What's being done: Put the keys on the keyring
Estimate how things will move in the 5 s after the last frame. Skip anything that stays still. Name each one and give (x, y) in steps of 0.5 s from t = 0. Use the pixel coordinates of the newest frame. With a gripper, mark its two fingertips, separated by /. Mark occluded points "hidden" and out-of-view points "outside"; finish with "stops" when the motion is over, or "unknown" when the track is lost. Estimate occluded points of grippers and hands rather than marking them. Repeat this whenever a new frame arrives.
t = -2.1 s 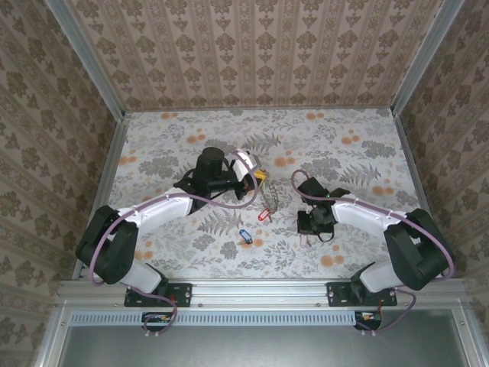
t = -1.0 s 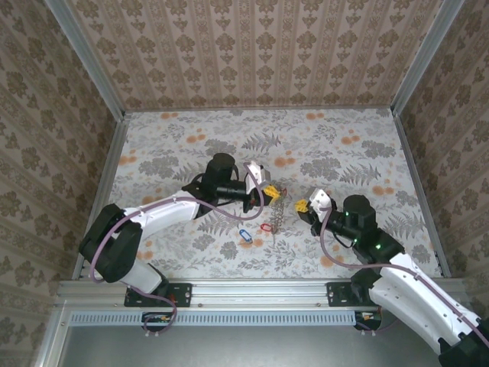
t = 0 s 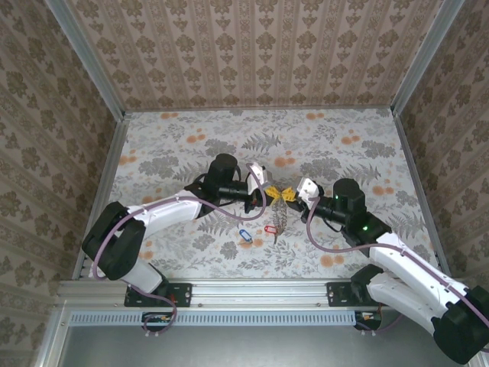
key with pink tag: (283, 203) (283, 202) (282, 200) (284, 199) (285, 197) (287, 195) (287, 193) (291, 192) hidden (306, 223) (307, 223)
robot's right gripper: (282, 194)/(283, 194) (281, 193)/(281, 192) (282, 189)/(282, 189) (284, 187)/(284, 186) (286, 185)/(287, 184) (285, 183)/(286, 183) (286, 183)/(287, 182) (290, 185)/(290, 184) (310, 189)/(310, 189) (307, 215)/(309, 215) (303, 202)/(309, 202)

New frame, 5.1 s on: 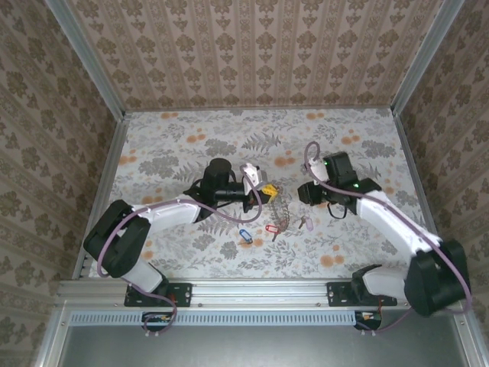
robot's right gripper: (299, 194)/(304, 192) (282, 194)/(283, 189) (278, 193)/(279, 187) (277, 188)/(277, 185) (276, 190)/(276, 185) (276, 189)/(276, 189) (277, 189)/(277, 189) (277, 189)/(277, 188) (279, 190)/(279, 189) (291, 179)/(296, 172) (309, 201)/(318, 203)

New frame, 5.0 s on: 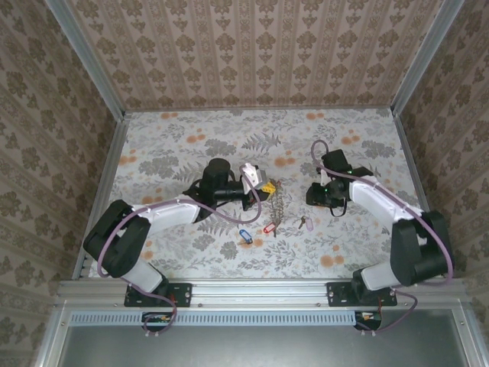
key with pink tag: (307, 223) (307, 223) (306, 223) (306, 223) (303, 209) (293, 201) (281, 196) (279, 194) (278, 192) stops
robot's right gripper: (309, 201)/(318, 202) (307, 213)/(315, 214) (303, 215)/(308, 216) (302, 216)/(305, 216) (305, 207)/(305, 207) (292, 199)/(293, 199) (281, 193)/(281, 192) (278, 189)/(278, 188) (278, 185)/(278, 184) (281, 184)/(281, 184) (281, 185)/(282, 183)

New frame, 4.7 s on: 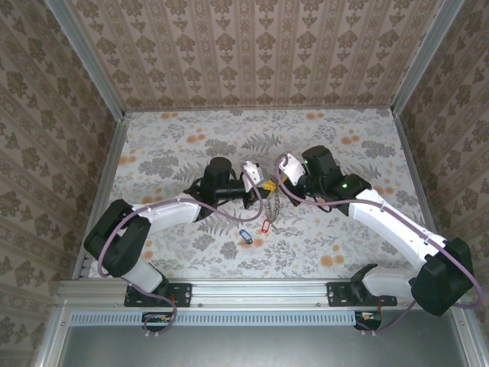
large metal keyring with small rings: (273, 204) (273, 206) (280, 209) stops
key with pink tag: (280, 189) (280, 189) hidden (284, 194) (284, 196) stops
robot's right gripper: (281, 184)/(281, 183) (283, 185)/(285, 182) (297, 180)/(303, 174) (284, 191)/(290, 184) (279, 190)/(281, 187) (284, 196)/(285, 193) (286, 194)/(288, 187) (281, 192)/(282, 190) (281, 193)/(281, 192) stops

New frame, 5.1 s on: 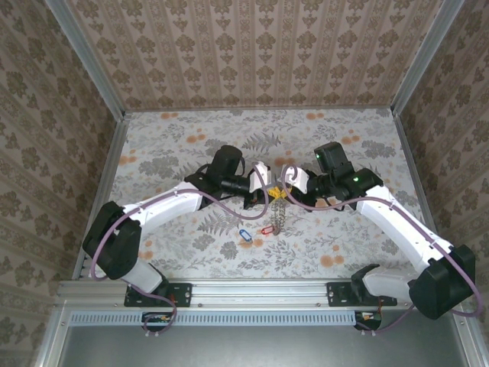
robot's right gripper: (282, 196)/(282, 195) (281, 195)/(282, 191) (283, 191)/(283, 191) (284, 194)/(284, 194) (285, 195)/(285, 195) (286, 200)/(287, 194) (290, 195)/(293, 187) (283, 193)/(285, 188) stops

